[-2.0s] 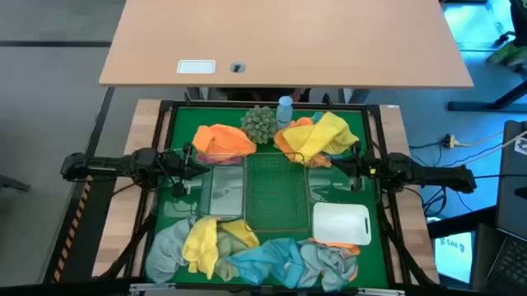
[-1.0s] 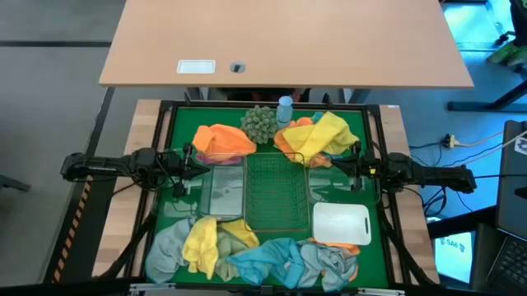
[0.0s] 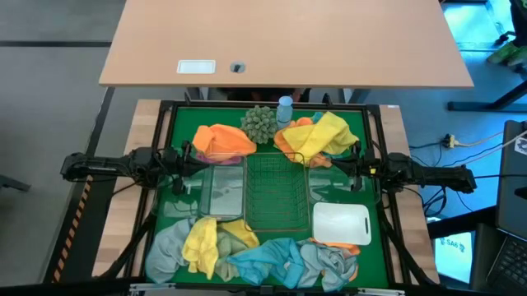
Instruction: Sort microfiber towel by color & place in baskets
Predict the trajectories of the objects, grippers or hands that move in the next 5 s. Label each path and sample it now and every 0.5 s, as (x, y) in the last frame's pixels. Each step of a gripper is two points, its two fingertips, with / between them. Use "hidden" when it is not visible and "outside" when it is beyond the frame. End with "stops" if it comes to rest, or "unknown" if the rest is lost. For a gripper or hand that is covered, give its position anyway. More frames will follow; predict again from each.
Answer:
robot's left gripper: (209, 165)/(209, 165) (203, 162)/(199, 169) (218, 191)/(214, 200) (214, 228)/(213, 236) (201, 247)/(203, 254) (204, 246)/(207, 252) (208, 236)/(213, 241) (210, 238)/(214, 243) (209, 238)/(214, 243) (212, 240)/(212, 240) (217, 229)/(217, 229)

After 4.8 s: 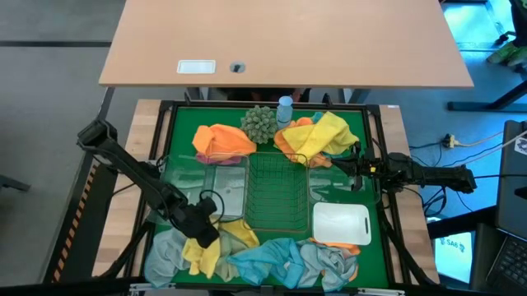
yellow microfiber towel: (202, 247) (204, 245) (206, 243) (206, 243) (206, 243) (206, 243) (206, 243) (214, 234) (209, 192) (207, 163) (214, 168)
robot's left gripper: (215, 235)/(215, 235) (216, 212)/(216, 212) (207, 193)/(207, 193) (212, 222)/(212, 223) (214, 237)/(217, 240) (219, 235)/(222, 239) (223, 233)/(223, 234) (222, 213)/(222, 213) (201, 157)/(201, 157) (204, 141)/(204, 141) (220, 145)/(220, 145)

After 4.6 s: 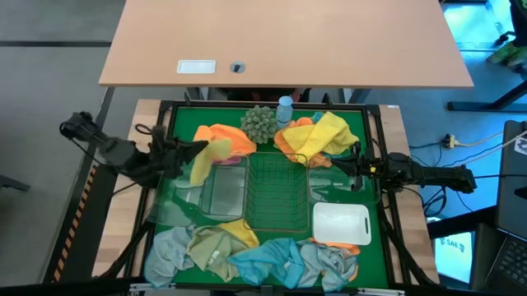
yellow microfiber towel: (207, 159) (215, 170) (223, 182) (227, 187) (228, 188) (228, 190) stops
robot's left gripper: (209, 143)/(209, 143) (221, 147)/(221, 147) (219, 169)/(219, 169) (225, 184)/(225, 184) (225, 189)/(227, 192) (221, 185)/(223, 188) (229, 170)/(231, 173) stops
robot's right gripper: (331, 161)/(331, 160) (331, 161)/(331, 161) (331, 161)/(331, 161) (331, 161)/(331, 160) (331, 161)/(331, 160) (335, 154)/(335, 154) (341, 144)/(342, 141) (335, 138)/(342, 131) (332, 134)/(342, 131) (332, 135)/(342, 133) (326, 134)/(335, 132)

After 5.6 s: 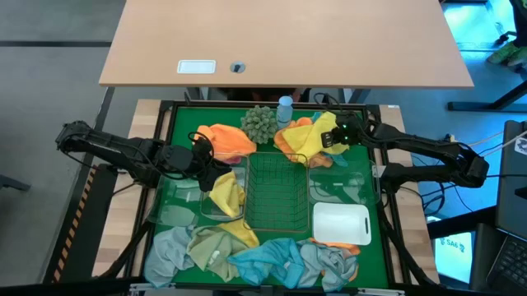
yellow microfiber towel: (319, 136) (316, 136) (312, 134) (305, 135) (287, 150) (251, 174) (232, 178) (227, 183) (225, 185) (226, 180) (228, 175)
robot's left gripper: (230, 167)/(231, 170) (230, 167)/(231, 170) (230, 165)/(232, 168) (230, 165)/(232, 168) (230, 163)/(232, 166) (230, 162)/(232, 166) (229, 168)/(231, 171) (227, 181)/(228, 184) (219, 188)/(220, 191) (221, 174)/(223, 177) (216, 183)/(217, 187)
robot's right gripper: (330, 133)/(330, 133) (325, 127)/(325, 127) (317, 118)/(317, 118) (318, 115)/(318, 115) (298, 135)/(298, 134) (259, 157)/(259, 157) (225, 159)/(225, 159) (214, 157)/(214, 157) (216, 168)/(216, 168) (216, 152)/(216, 152) (225, 156)/(225, 156)

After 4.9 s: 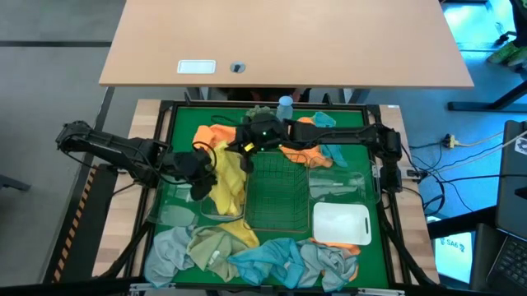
yellow microfiber towel: (228, 174) (226, 180) (225, 186) (225, 185) stops
robot's left gripper: (216, 180)/(218, 184) (211, 194)/(212, 198) (211, 194)/(212, 198) (212, 193)/(213, 197) (212, 193)/(213, 197) (212, 193)/(213, 197) (204, 206)/(205, 209) (196, 219)/(198, 221) (206, 225)/(208, 229) (190, 261)/(192, 265) (178, 270)/(181, 273)
robot's right gripper: (225, 151)/(225, 151) (229, 185)/(229, 185) (228, 190)/(228, 190) (237, 182)/(237, 182) (242, 184)/(242, 184) (232, 182)/(232, 182) (233, 187)/(232, 175) (241, 183)/(239, 167) (266, 179)/(265, 164) (275, 182)/(273, 166) (277, 195)/(274, 179)

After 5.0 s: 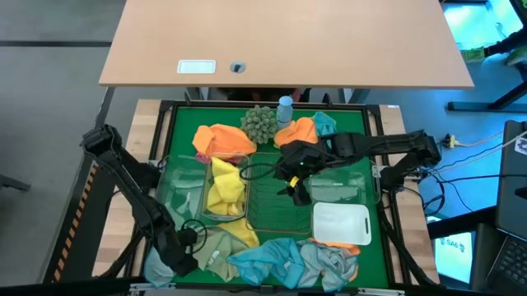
grey microfiber towel: (167, 255) (167, 255) (167, 255) (167, 255) (167, 256) (171, 255) (182, 249) (194, 242) (197, 224) (189, 187) (192, 170)
robot's left gripper: (178, 270)/(181, 273) (181, 261)/(185, 265) (179, 259)/(182, 262) (177, 265)/(181, 268) (179, 262)/(182, 266) (179, 262)/(182, 265) (179, 270)/(179, 270) (190, 254)/(190, 254) (191, 189)/(191, 189) (167, 164)/(167, 164) (173, 147)/(173, 147)
robot's right gripper: (277, 195)/(274, 179) (278, 196)/(274, 180) (278, 196)/(274, 180) (278, 196)/(274, 180) (278, 196)/(274, 180) (278, 196)/(274, 180) (282, 200)/(279, 184) (295, 202)/(291, 185) (293, 196)/(289, 179) (290, 191)/(288, 174) (309, 175)/(305, 159)

